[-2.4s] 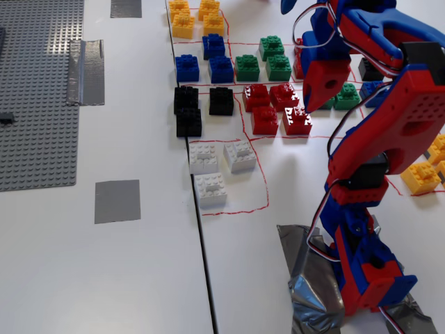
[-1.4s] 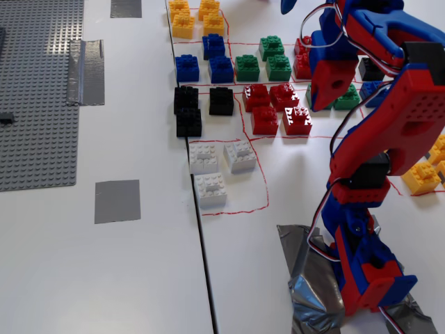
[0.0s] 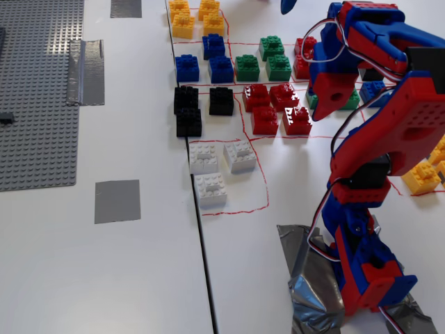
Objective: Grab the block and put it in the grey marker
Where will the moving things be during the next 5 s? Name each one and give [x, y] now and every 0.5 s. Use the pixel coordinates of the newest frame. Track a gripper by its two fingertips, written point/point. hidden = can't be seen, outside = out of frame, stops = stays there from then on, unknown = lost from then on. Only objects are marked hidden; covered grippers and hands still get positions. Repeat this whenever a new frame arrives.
red block: [297, 121] [297, 121] [296, 122] [298, 119] [302, 112] [295, 102] [279, 90] [264, 78] [222, 111] [180, 144] [138, 177]
right gripper: [308, 99]/[314, 120] [303, 104]/[310, 124] [297, 112]/[305, 132] [296, 113]/[305, 132] [300, 107]/[308, 125] [291, 96]/[302, 116] [275, 83]/[290, 104] [258, 70]/[278, 93] [212, 104]/[238, 122] [166, 138]/[197, 151] [120, 173]/[157, 180]

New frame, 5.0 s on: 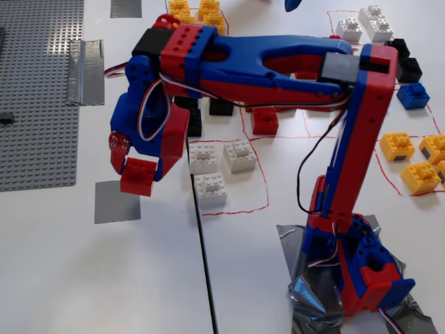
red block: [138, 177] [127, 184] [117, 191] [120, 197] stops
right gripper: [120, 173]/[157, 180] [109, 180]/[146, 187] [98, 186]/[136, 194] [102, 193]/[138, 199] [86, 183]/[141, 195] [92, 159]/[143, 171] [147, 120]/[167, 126] [202, 82]/[211, 89] [263, 71]/[270, 78] [327, 65]/[332, 74] [329, 67]/[334, 76]
left gripper: [270, 0]/[288, 11] outside outside [217, 0]/[231, 12] [207, 21]/[224, 35] [207, 34]/[217, 46] [209, 35]/[216, 46] outside outside outside outside

